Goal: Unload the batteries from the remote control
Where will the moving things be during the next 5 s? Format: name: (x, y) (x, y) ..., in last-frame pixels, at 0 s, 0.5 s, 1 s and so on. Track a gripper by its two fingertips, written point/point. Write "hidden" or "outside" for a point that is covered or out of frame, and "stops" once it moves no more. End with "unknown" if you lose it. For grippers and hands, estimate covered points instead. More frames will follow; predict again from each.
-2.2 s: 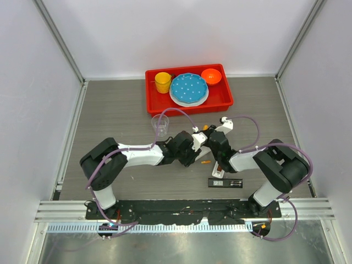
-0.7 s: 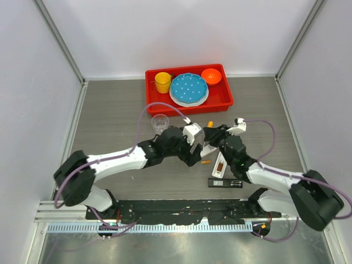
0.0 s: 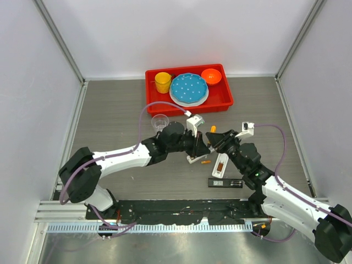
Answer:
orange-handled screwdriver: (211, 136) (202, 139) (200, 140) (201, 141) (201, 142) (202, 142) stops
robot's left gripper: (209, 150)/(210, 151) (197, 148)/(197, 148) (185, 153)/(185, 153) (184, 152)/(186, 155) (181, 146)/(194, 158) (186, 155)/(197, 169) (188, 158)/(194, 165) (189, 158)/(193, 163) stops
robot's right gripper: (207, 134)/(209, 134) (199, 135)/(210, 136) (191, 139)/(197, 137) (192, 138)/(193, 138) (204, 137)/(207, 137) (209, 137)/(212, 137) (208, 134)/(211, 134) (207, 134)/(210, 134) stops

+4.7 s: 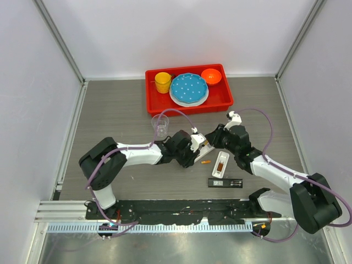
orange-handled screwdriver: (204, 144) (204, 144) (204, 145) (202, 145) (200, 146) (202, 145) (201, 145) (199, 147) (196, 146) (201, 145) (218, 145)
orange battery: hidden hidden hidden hidden hidden (194, 157) (192, 157) (191, 159) (183, 171) (178, 182) (177, 187)
robot's left gripper: (189, 158)/(193, 163) (189, 158)/(192, 163) (188, 158)/(192, 163) (188, 157)/(192, 162) (185, 156)/(192, 164) (179, 148)/(190, 158) (174, 144)/(186, 153) (172, 143)/(185, 151) (172, 143)/(184, 151) (176, 147)/(188, 157) (205, 165)/(213, 183)
robot's right gripper: (207, 136)/(210, 136) (205, 136)/(208, 136) (205, 136)/(207, 137) (201, 139)/(203, 140) (203, 140)/(205, 141) (205, 135)/(208, 135) (202, 137)/(205, 137) (198, 141)/(201, 141) (195, 141)/(197, 141) (203, 137)/(205, 137) (221, 137)/(224, 138)

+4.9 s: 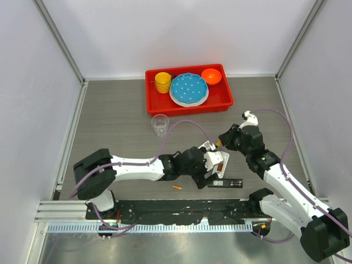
wide white remote control: (221, 164) (221, 164) (218, 163) (217, 162) (217, 162) (218, 162) (218, 162) (217, 162) (216, 160) (217, 160) (216, 157)
black remote control: (225, 183) (225, 183) (223, 182) (217, 183) (214, 184) (213, 184) (212, 183) (206, 183) (204, 182) (205, 179) (202, 177)
orange battery: hidden (206, 162) (199, 163) (196, 163) hidden hidden hidden hidden hidden hidden hidden
black battery: (235, 182) hidden hidden hidden (223, 182) (223, 182) (222, 181) hidden hidden (215, 177) (212, 174)
black battery: (235, 185) (235, 185) hidden hidden (223, 185) (223, 185) (222, 184) (216, 182) (214, 181) (215, 180) (212, 177)
robot's left gripper: (204, 163)/(212, 181) (212, 172)/(217, 189) (214, 179)/(216, 189) (203, 183)/(205, 192) (185, 176)/(189, 186) (203, 173)/(208, 188) (203, 181)/(205, 188) (195, 180)/(198, 187) (191, 175)/(196, 187) (202, 174)/(205, 185) (202, 176)/(204, 181)
robot's right gripper: (220, 137)/(223, 138) (223, 138)/(226, 139) (224, 139)/(227, 139) (223, 140)/(226, 141) (222, 141)/(225, 142) (222, 141)/(225, 141) (222, 141)/(225, 141) (221, 141)/(224, 142) (221, 142)/(224, 143) stops

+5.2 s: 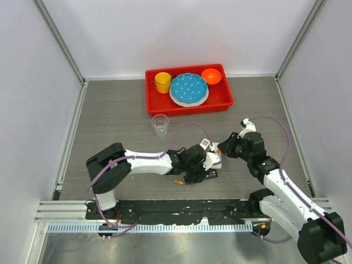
orange-handled screwdriver: (217, 152) (212, 152) (215, 156) (216, 159) (216, 159) (216, 159) (214, 159) (211, 158) stops
black remote control: (201, 177) (197, 176) (198, 177) (199, 178) (199, 178) (199, 179) (193, 174) stops
black battery: (211, 175) (207, 174) (208, 175) (208, 177) hidden hidden (202, 171) stops
robot's left gripper: (198, 174)/(201, 179) (193, 172)/(198, 181) (195, 176)/(198, 183) (196, 175)/(199, 181) (201, 174)/(205, 185) (201, 173)/(205, 181) (194, 168)/(198, 174) stops
robot's right gripper: (219, 146)/(221, 147) (211, 148)/(214, 148) (219, 149)/(222, 150) (219, 152)/(222, 152) (219, 151)/(223, 152) (220, 152)/(223, 152) (217, 151)/(220, 152) (212, 150)/(215, 150) (210, 150)/(213, 150) stops

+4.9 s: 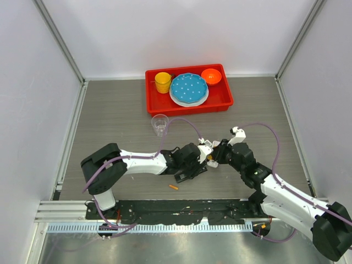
orange-handled screwdriver: (208, 158) (208, 156) (205, 158) (208, 158) (210, 160) (206, 159) (204, 156) (202, 157) stops
black remote control: (191, 174) (190, 174) (190, 173) (191, 173) (193, 175) (196, 177) (197, 177) (198, 176) stops
black battery: hidden hidden hidden (200, 168) hidden (196, 166) (194, 167) (195, 167) (194, 167) (188, 179) (182, 184)
black battery: (201, 171) (200, 171) (201, 172) (201, 170) hidden (198, 166) stops
robot's left gripper: (192, 168)/(197, 173) (192, 167)/(197, 173) (186, 166)/(195, 175) (183, 171)/(192, 180) (190, 179)/(198, 188) (190, 169)/(192, 171) (191, 173)/(191, 173) (192, 173)/(192, 173) (190, 171)/(190, 172) stops
robot's right gripper: (209, 151)/(212, 151) (206, 150)/(209, 150) (207, 151)/(209, 151) (210, 150)/(213, 151) (212, 153)/(215, 153) (207, 151)/(210, 151) (206, 147)/(209, 147) (203, 149)/(206, 149) (201, 150)/(204, 150) (199, 150)/(202, 150) (203, 146)/(206, 147)

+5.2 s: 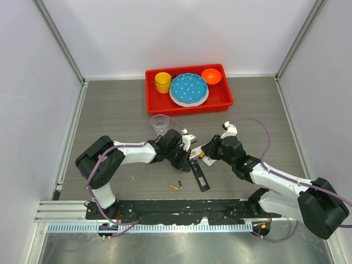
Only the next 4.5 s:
orange-handled screwdriver: (201, 155) (199, 156) (198, 155) (200, 150) (192, 149) (182, 146) (174, 149) (168, 149) (162, 150) (160, 151)
black battery: (195, 166) (194, 168) (191, 172) stops
robot's left gripper: (189, 169)/(189, 169) (190, 169)/(190, 169) (189, 169)/(189, 169) (188, 155)/(198, 162) (150, 145)/(168, 146) (121, 153)/(141, 148) (128, 154)/(148, 149) (133, 151)/(152, 146) (138, 155)/(156, 151) (139, 144)/(158, 142)
robot's right gripper: (202, 148)/(205, 148) (198, 148)/(200, 149) (199, 147)/(202, 148) (201, 143)/(204, 143) (196, 142)/(199, 142) (181, 139)/(184, 139) (174, 142)/(186, 141) (171, 137)/(185, 135) (195, 134)/(210, 136) (219, 124)/(238, 126)

